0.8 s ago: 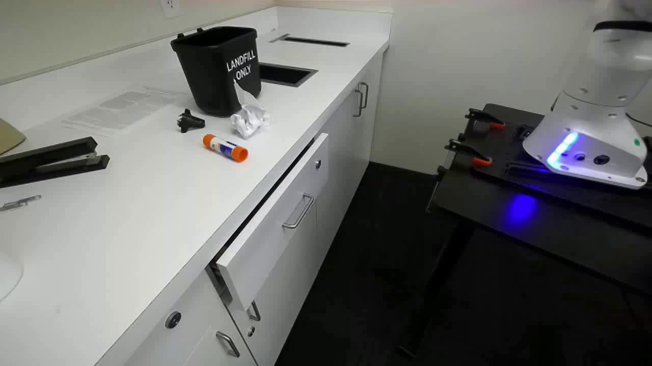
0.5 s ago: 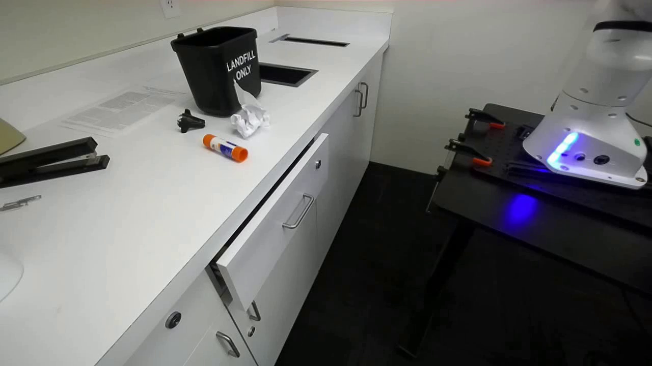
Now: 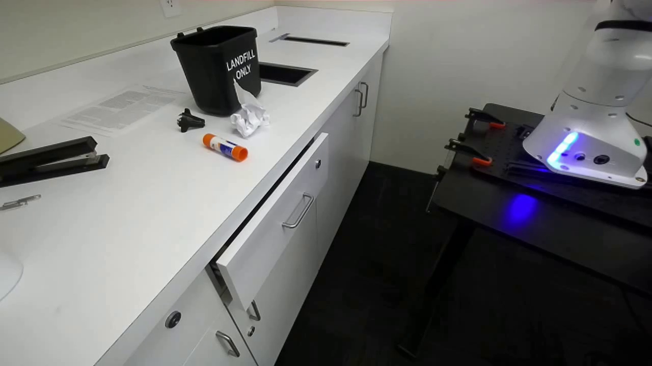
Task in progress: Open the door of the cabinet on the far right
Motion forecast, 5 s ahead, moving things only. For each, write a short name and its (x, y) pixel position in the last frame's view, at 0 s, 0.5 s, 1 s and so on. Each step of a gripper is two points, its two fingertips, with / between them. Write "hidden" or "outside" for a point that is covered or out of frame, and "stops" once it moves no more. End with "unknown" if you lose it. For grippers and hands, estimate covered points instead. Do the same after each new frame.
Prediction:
gripper: outside (472, 12)/(451, 7) (469, 18)/(448, 13) (462, 34)/(440, 23) (439, 69)/(421, 54) (427, 77)/(411, 61) (414, 81)/(401, 65) (399, 91)/(390, 78) (383, 89)/(378, 80) (373, 92)/(370, 85) (368, 94)/(365, 87)

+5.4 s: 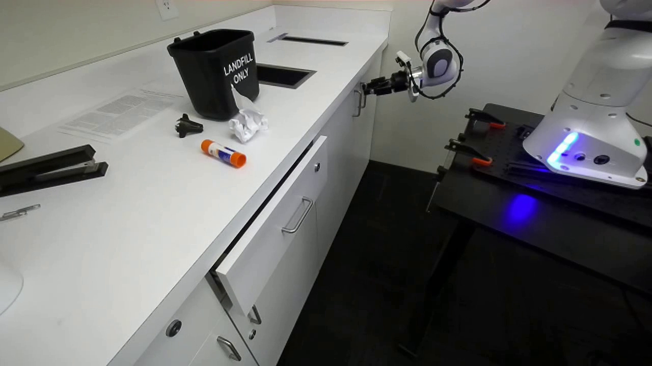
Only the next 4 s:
white cabinet door: (369, 117) (369, 117) (372, 121) (380, 125) (397, 125) (405, 123) (409, 121) stops
gripper: (364, 94)/(362, 89) (361, 94)/(360, 92) (364, 94)/(364, 93) (394, 96)/(393, 95) (427, 93)/(426, 92) (440, 91)/(439, 90) (450, 87)/(448, 86) (472, 70)/(458, 65) (487, 37)/(464, 30)

